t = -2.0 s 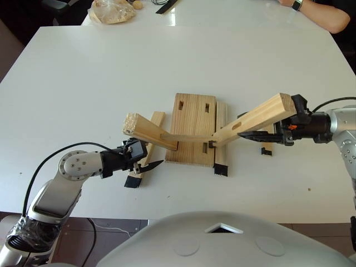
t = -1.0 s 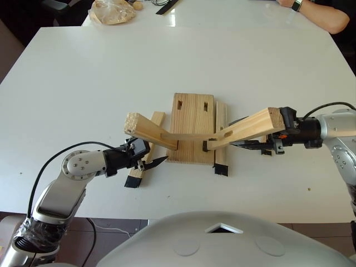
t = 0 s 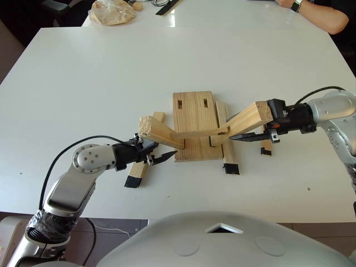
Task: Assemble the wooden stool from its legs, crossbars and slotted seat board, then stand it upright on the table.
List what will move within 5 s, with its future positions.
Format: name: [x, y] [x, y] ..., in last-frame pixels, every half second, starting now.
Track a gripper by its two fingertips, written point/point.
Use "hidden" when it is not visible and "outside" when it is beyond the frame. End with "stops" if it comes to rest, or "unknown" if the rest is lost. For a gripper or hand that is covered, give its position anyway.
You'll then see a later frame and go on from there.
wooden stool leg: [161, 133] [162, 130] [163, 126] [163, 123] [162, 121] [162, 121] [164, 121] [163, 120] stops
wooden stool leg: [242, 124] [239, 121] [236, 118] [234, 116] [233, 116] [234, 116] [235, 116] [234, 115] stops
short wooden crossbar: [200, 133] [199, 130] [198, 127] [198, 125] stops
wooden leg with black tip: [145, 150] [145, 150] [145, 150] [145, 150] [145, 150] [145, 150] [145, 150] [145, 150] [145, 150] [145, 150] [138, 147]
wooden leg with black tip: [226, 137] [227, 137] [227, 137] [227, 137] [227, 137] [227, 137] [227, 137] [228, 137] [229, 137] [229, 137] [239, 134]
left gripper: [165, 127]/[177, 151] [166, 126]/[179, 149] [166, 124]/[180, 148] [162, 123]/[176, 147] [152, 123]/[165, 148] [145, 116]/[163, 141] [124, 98]/[153, 109] [115, 85]/[151, 91] [122, 82]/[157, 92] [130, 106]/[157, 119] [121, 109]/[147, 119]
right gripper: [226, 120]/[229, 138] [224, 118]/[227, 135] [222, 116]/[225, 132] [220, 114]/[223, 130] [220, 114]/[222, 132] [231, 111]/[231, 136] [247, 97]/[239, 110] [246, 85]/[230, 92] [237, 91]/[220, 97] [227, 104]/[213, 112] [248, 105]/[235, 114]

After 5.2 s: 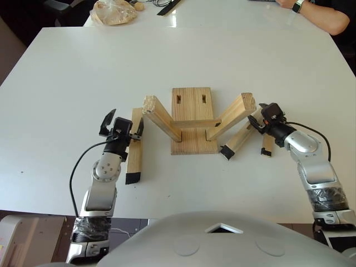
slotted wooden seat board: [193, 121] [193, 121] [193, 121] [196, 123] [199, 124] [191, 124] [178, 121] [175, 120] [175, 120] [176, 120] [182, 121]
wooden stool leg: [162, 119] [162, 119] [162, 119] [171, 125] [179, 129] [181, 131] [180, 128] [182, 125] [182, 125] [192, 124] [211, 118]
wooden stool leg: [231, 116] [231, 116] [231, 116] [241, 115] [247, 114] [240, 104] [223, 89] [220, 85] [220, 85] [222, 81] [221, 75]
short wooden crossbar: [196, 124] [196, 124] [196, 124] [205, 125] [212, 127] [209, 122] [202, 112] [202, 107] [202, 107] [206, 104] [214, 99]
wooden leg with black tip: [135, 146] [127, 139] stops
wooden leg with black tip: [244, 133] [253, 130] [261, 131] [272, 131] stops
short crossbar with black ends: [269, 137] [270, 137] [273, 138] [280, 141] stops
left gripper: [116, 108]/[142, 117] [107, 102]/[133, 112] [144, 60]/[175, 75] [166, 75]/[192, 92] [178, 84]/[201, 101] [181, 92]/[202, 110] [178, 95]/[193, 115] [179, 92]/[189, 114] [137, 62]/[154, 85] [134, 70]/[146, 93] [145, 89]/[150, 113]
right gripper: [259, 104]/[247, 114] [241, 90]/[228, 101] [245, 117]/[234, 127] [249, 119]/[244, 134] [233, 150]/[234, 169] [225, 145]/[224, 162] [217, 127]/[213, 141] [220, 129]/[215, 143] [209, 146]/[207, 162] [210, 138]/[207, 153] [220, 124]/[215, 138]

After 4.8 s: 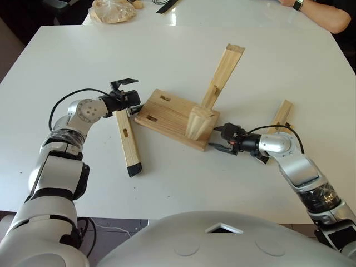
slotted wooden seat board: [177, 119] [190, 124] [199, 129] [197, 133] [196, 138] stops
wooden stool leg: [199, 123] [229, 110] [254, 99] [251, 98] [248, 97] [239, 92] [218, 77] stops
wooden stool leg: [222, 78] [218, 71] [214, 66] [206, 69] [199, 72] [185, 77] [162, 84] stops
short wooden crossbar: [209, 102] [221, 96] [230, 91] [225, 92] [221, 94] [210, 93] [190, 89] stops
left gripper: [139, 81]/[145, 104] [154, 103]/[156, 128] [166, 120]/[165, 146] [162, 120]/[165, 145] [159, 119]/[165, 143] [157, 119]/[167, 143] [160, 117]/[171, 139] [153, 112]/[168, 131] [146, 117]/[164, 133] [146, 125]/[165, 140] [150, 124]/[169, 141]
right gripper: [213, 129]/[208, 144] [232, 117]/[225, 129] [246, 108]/[238, 117] [244, 109]/[237, 121] [243, 110]/[236, 124] [236, 111]/[230, 126] [220, 110]/[214, 125] [245, 109]/[236, 122] [291, 117]/[274, 126] [297, 142]/[275, 147] [286, 140]/[265, 144]

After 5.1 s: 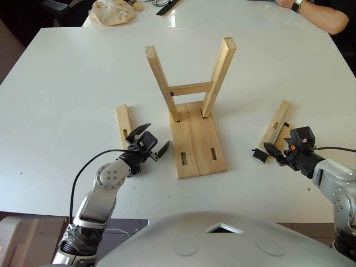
wooden stool leg: [219, 77] [219, 77] [219, 77] [219, 77] [218, 77] [218, 78] [217, 79] [225, 78] stops
wooden stool leg: [162, 83] [162, 83] [162, 83] [162, 83] [163, 84] [164, 85] [164, 86] [169, 81] stops
short wooden crossbar: [190, 89] [190, 89] [190, 89] [190, 89] [190, 89] [191, 90] [191, 90] [196, 88] stops
short crossbar with black ends: [281, 141] [281, 141] [281, 141] [281, 141] [283, 142] [289, 143] [309, 141] [296, 37] [244, 53] [219, 94] [213, 97]
left gripper: [151, 123]/[170, 141] [151, 123]/[170, 141] [152, 122]/[170, 140] [153, 122]/[171, 140] [155, 122]/[172, 140] [154, 123]/[172, 141] [153, 124]/[170, 141] [168, 61]/[196, 86] [202, 53]/[223, 90] [224, 78]/[234, 110] [225, 77]/[232, 101]
right gripper: [284, 139]/[264, 143] [296, 137]/[275, 141] [301, 137]/[279, 138] [299, 140]/[277, 139] [290, 146]/[271, 146] [297, 147]/[283, 148] [317, 146]/[305, 146] [304, 28]/[292, 31] [256, 56]/[251, 69] [230, 95]/[233, 111] [224, 97]/[225, 114]

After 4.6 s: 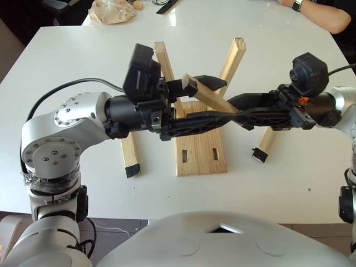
wooden leg with black tip: [128, 140] [128, 140] [128, 140] [128, 140] [127, 139] [129, 145] [131, 150] [133, 152] [135, 153] stops
short crossbar with black ends: [216, 102] [212, 96] [208, 90] [149, 110] [113, 122] [117, 129] [122, 133] [123, 135] [124, 137] [123, 139] [121, 141]
left gripper: [227, 83]/[236, 115] [224, 76]/[231, 98] [221, 68]/[226, 82] [157, 96]/[162, 107] [120, 112]/[124, 121] [126, 120]/[129, 130] [131, 123]/[134, 132] [132, 125]/[138, 136] [133, 128]/[141, 139] [125, 103]/[137, 117] [122, 74]/[136, 90]
right gripper: [227, 101]/[231, 117] [223, 96]/[224, 113] [219, 91]/[217, 110] [231, 79]/[228, 94] [234, 83]/[228, 97] [232, 87]/[226, 101] [230, 96]/[225, 110] [231, 97]/[225, 111] [231, 99]/[226, 113] stops

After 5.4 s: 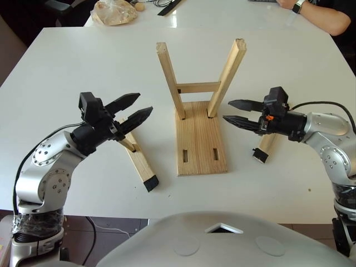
wooden leg with black tip: [135, 155] [135, 155] [122, 151] [114, 151] [110, 151] [110, 150] [110, 150] [99, 78] [171, 63] [213, 63] [228, 69]
short crossbar with black ends: [121, 141] [122, 141] [110, 139] [101, 136] [97, 135] [97, 134] [96, 133] [47, 69] [94, 64] [126, 67] [139, 70]
left gripper: [140, 94]/[153, 107] [172, 155]/[179, 175] [137, 169]/[141, 188] [112, 160]/[119, 177] [94, 157]/[103, 169] [98, 152]/[109, 162] [102, 147]/[114, 156] [89, 92]/[104, 99] [145, 92]/[160, 106] [176, 96]/[191, 115] [183, 99]/[198, 119]
right gripper: [228, 103]/[222, 117] [228, 103]/[222, 117] [231, 106]/[225, 119] [233, 111]/[225, 124] [236, 116]/[228, 127] [235, 114]/[227, 126] [234, 112]/[226, 125] [241, 92]/[233, 107] [222, 66]/[223, 96] [209, 65]/[212, 97] [204, 80]/[203, 105]

